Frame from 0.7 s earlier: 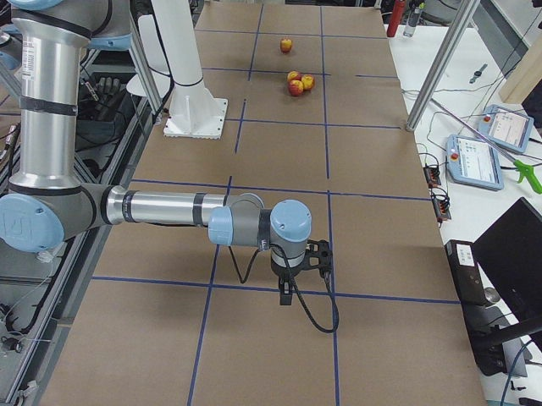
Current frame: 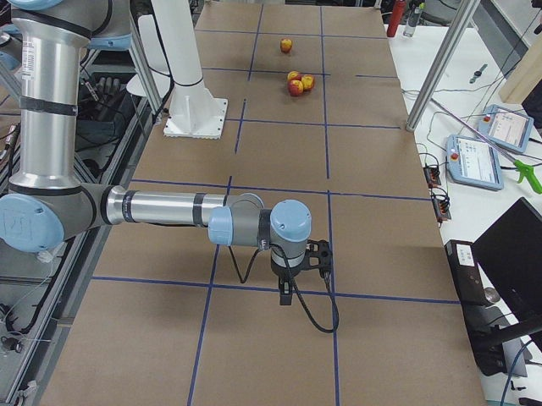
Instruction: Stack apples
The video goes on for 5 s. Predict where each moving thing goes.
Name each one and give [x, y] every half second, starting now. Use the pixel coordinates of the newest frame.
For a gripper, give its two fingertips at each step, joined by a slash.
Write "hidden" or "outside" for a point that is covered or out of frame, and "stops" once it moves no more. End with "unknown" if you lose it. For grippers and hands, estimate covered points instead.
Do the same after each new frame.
red-yellow apple: [286, 45] [286, 45] [286, 45] [286, 45] [286, 45] [287, 45] [287, 45] [295, 49] [303, 55] [301, 63] [299, 70]
robot's left gripper: outside [302, 1]/[300, 6] [297, 24]/[295, 30] [295, 36]/[293, 43] [292, 42]/[290, 49] [290, 45]/[288, 52] [289, 48]/[287, 53] [298, 48]/[298, 54] [303, 58]/[306, 64] [301, 69]/[304, 76] [299, 72]/[302, 79]

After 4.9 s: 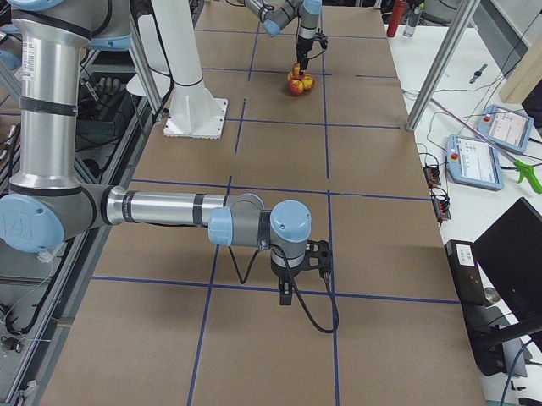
robot's left gripper: [300, 72]/[302, 79] [299, 73]/[301, 81] [299, 74]/[301, 81] [299, 74]/[301, 81] [300, 69]/[303, 79] [315, 41]/[317, 50] [320, 13]/[319, 22] outside outside outside outside

